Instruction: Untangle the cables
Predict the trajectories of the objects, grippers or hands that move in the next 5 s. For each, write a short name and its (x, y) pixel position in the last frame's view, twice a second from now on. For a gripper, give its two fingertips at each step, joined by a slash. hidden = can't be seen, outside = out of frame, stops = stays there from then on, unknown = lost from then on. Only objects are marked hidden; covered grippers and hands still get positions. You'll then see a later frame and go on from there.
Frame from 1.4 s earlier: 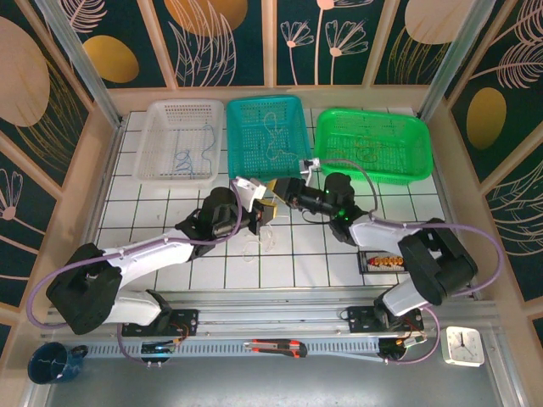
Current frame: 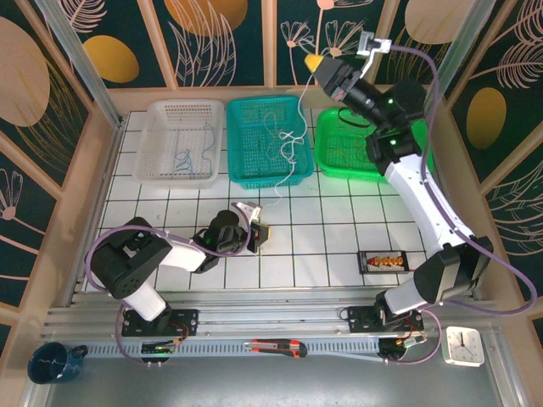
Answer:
white cable: (290, 144) (326, 96) (331, 87) (290, 136) (284, 148) (274, 145) (263, 143) stops
white cable: (264, 241) (270, 238) (273, 236) (273, 236) (273, 236) (273, 236) (273, 236) (278, 227) (285, 212) (287, 209) (287, 207)
robot's left gripper: (269, 229)/(269, 229) (265, 237)/(265, 237) (269, 226)/(269, 227) (268, 223)/(268, 224) (251, 221)/(266, 227) (250, 225)/(266, 230) (251, 225)/(266, 231) (265, 221)/(265, 221) (274, 194)/(274, 194) (273, 191)/(273, 192) (272, 186)/(272, 186)
robot's right gripper: (307, 60)/(307, 60) outside (304, 44)/(304, 44) (265, 112)/(275, 120) (278, 112)/(288, 115) (256, 116)/(272, 117) (264, 137)/(283, 137) (279, 168)/(294, 167) (290, 193)/(303, 194) (297, 195)/(308, 199) (291, 194)/(297, 203)

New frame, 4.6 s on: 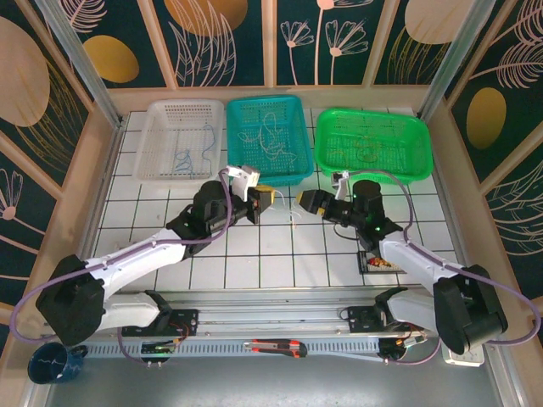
white cable: (287, 209) (287, 206) (292, 192) (294, 155) (294, 140) (286, 133) (274, 125) (266, 146) (265, 152) stops
robot's left gripper: (273, 190)/(273, 190) (272, 185)/(272, 185) (268, 194)/(268, 194) (255, 203)/(260, 205) (235, 200)/(258, 210) (222, 206)/(245, 211) (218, 206)/(243, 210) (216, 197)/(241, 200) (186, 171)/(218, 168) (133, 185)/(165, 173) (138, 201)/(168, 191)
robot's right gripper: (298, 197)/(309, 202) (288, 194)/(294, 203) (296, 174)/(296, 174) (313, 102)/(313, 102) (309, 71)/(309, 71) (307, 27)/(307, 27) (289, 37)/(289, 37) (268, 108)/(282, 117) (310, 111)/(333, 112) (363, 166)/(393, 174) (371, 189)/(400, 198)

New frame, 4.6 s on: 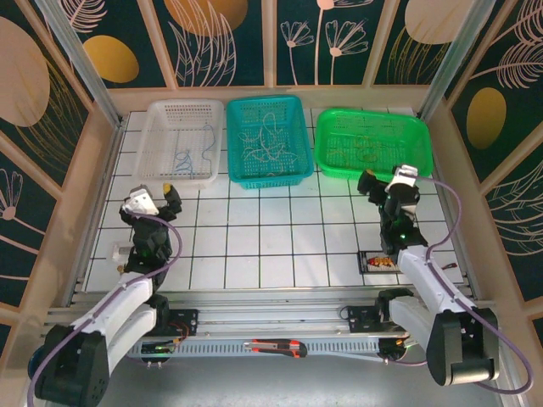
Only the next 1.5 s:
robot's left gripper: (132, 197)/(163, 185) (140, 198)/(171, 190) (145, 184)/(176, 180) (143, 183)/(174, 179)
robot's right gripper: (370, 172)/(400, 181) (368, 191)/(397, 198) (368, 180)/(396, 184) (366, 181)/(394, 184)

